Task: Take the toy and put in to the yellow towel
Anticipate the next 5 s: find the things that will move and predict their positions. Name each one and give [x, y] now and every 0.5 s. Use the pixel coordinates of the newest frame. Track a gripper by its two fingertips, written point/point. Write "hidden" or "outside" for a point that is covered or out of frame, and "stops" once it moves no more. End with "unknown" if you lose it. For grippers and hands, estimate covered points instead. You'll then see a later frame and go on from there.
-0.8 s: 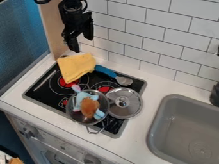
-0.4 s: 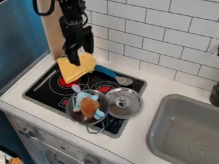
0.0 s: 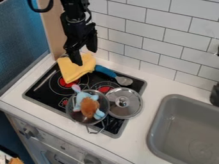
blue and brown plush toy: [87, 104] [87, 104] [87, 104] [88, 104] [89, 105] [87, 83] [76, 51] [73, 55] [71, 59] stops
black robot gripper: [80, 65]/[94, 52] [85, 86]/[105, 73] [83, 107]/[105, 93] [84, 115]/[103, 109] [89, 115]/[100, 107] [88, 93]/[99, 83] [81, 61]/[89, 52] [77, 63]/[84, 55] [74, 68]/[82, 60] [73, 68]/[83, 58] [73, 65]/[84, 54]

